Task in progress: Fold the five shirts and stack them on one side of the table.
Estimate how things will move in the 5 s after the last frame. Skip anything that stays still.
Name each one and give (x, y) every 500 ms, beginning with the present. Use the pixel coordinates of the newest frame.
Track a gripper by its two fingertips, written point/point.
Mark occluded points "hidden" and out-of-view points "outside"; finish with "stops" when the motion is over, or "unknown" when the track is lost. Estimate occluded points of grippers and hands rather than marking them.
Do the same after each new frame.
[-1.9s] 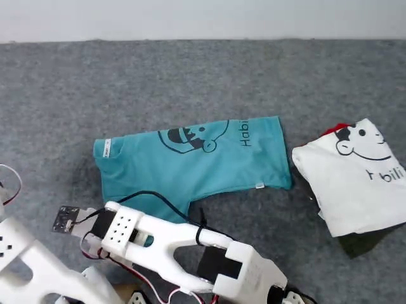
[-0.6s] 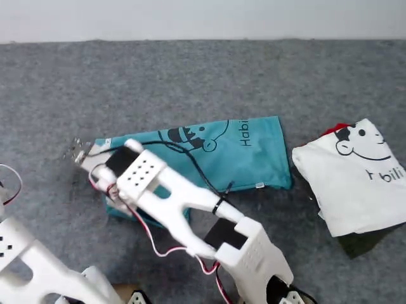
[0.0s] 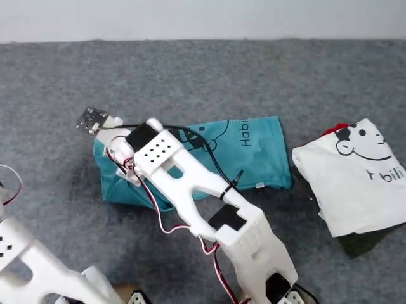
right gripper: (134, 163)/(138, 160) (133, 155)/(136, 152) (133, 159)/(140, 153) (133, 163)/(144, 154) (139, 165)/(151, 155) (146, 165)/(159, 155) (144, 165)/(157, 155) (142, 165)/(155, 155) (146, 159)/(159, 150) (168, 147)/(181, 140) (222, 129)/(236, 125)

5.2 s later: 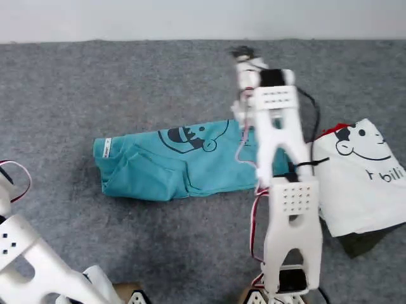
teal printed shirt: (191, 160) (191, 160) (191, 160) (192, 160) (190, 159) (178, 160) (164, 162) (154, 163) (151, 163) stops
right gripper: (244, 122)/(259, 119) (261, 130)/(277, 130) (265, 133)/(276, 133) (270, 135)/(274, 135) (256, 116)/(260, 116) (222, 118)/(226, 117) (175, 129)/(180, 127) (140, 141)/(144, 139) (123, 149)/(127, 146) (120, 149)/(126, 145) (122, 148)/(129, 142)

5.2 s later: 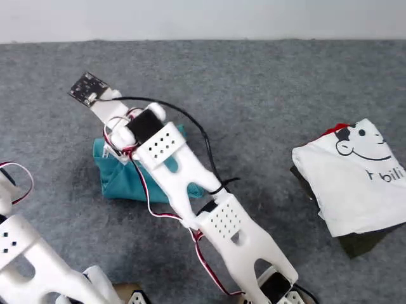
teal printed shirt: (150, 164) (149, 164) (149, 165) (148, 165) (147, 164) (145, 164) (145, 165) (144, 165) (143, 168) stops
right gripper: (122, 147)/(130, 141) (134, 142)/(140, 137) (146, 137)/(151, 133) (143, 144)/(147, 140) (130, 158)/(134, 155) (117, 173)/(121, 169) (115, 176)/(118, 172) (131, 146)/(135, 143) (117, 176)/(122, 168) (126, 145)/(136, 136) (145, 146)/(157, 138)

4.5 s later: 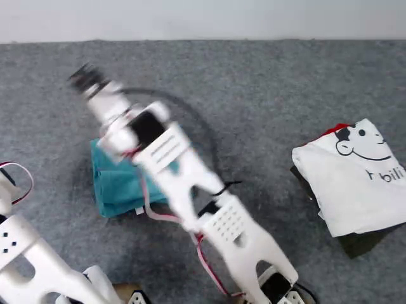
teal printed shirt: (143, 170) (143, 170) (143, 170) (141, 168) (197, 130) (254, 135) (298, 143) (339, 154) (356, 169) (360, 174) (358, 175)
left gripper: outside outside outside outside outside outside outside outside outside (28, 164)/(23, 167) (54, 162)/(48, 164)
right gripper: (126, 145)/(136, 136) (145, 146)/(157, 138) (162, 147)/(173, 140) (160, 135)/(165, 132) (214, 101)/(219, 100) (271, 102)/(277, 102) (318, 110)/(324, 111) (390, 139)/(394, 141) (399, 169)/(402, 173) (400, 179)/(405, 186) (382, 164)/(392, 172)

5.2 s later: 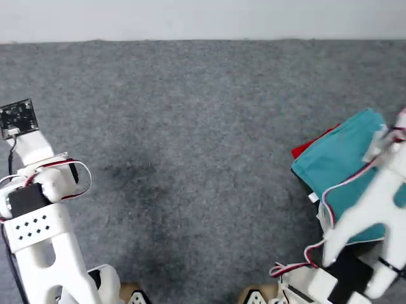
left gripper: (64, 161)/(58, 163) (96, 166)/(90, 167) (129, 173)/(123, 172) (135, 174)/(129, 172) (135, 173)/(129, 172) (135, 172)/(129, 171) (134, 175)/(128, 174) (133, 179)/(127, 177) (132, 185)/(126, 184) (131, 191)/(125, 189) (130, 201)/(124, 199)
right gripper: (375, 158)/(387, 167) (362, 159)/(374, 167) (285, 159)/(296, 160) (261, 161)/(271, 160) (252, 164)/(260, 163) (243, 167)/(250, 165) (242, 167)/(247, 166) (242, 167)/(247, 166) (243, 168)/(249, 166) (250, 169)/(256, 168) (324, 174)/(335, 175)

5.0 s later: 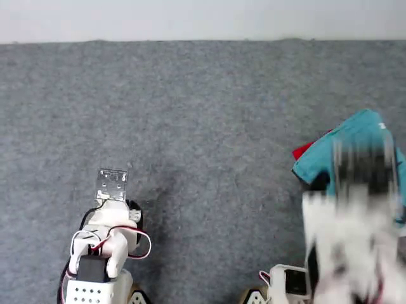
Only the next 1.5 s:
right gripper: (324, 174)/(335, 175) (311, 208)/(326, 204) (306, 215)/(324, 208) (306, 215)/(324, 208)

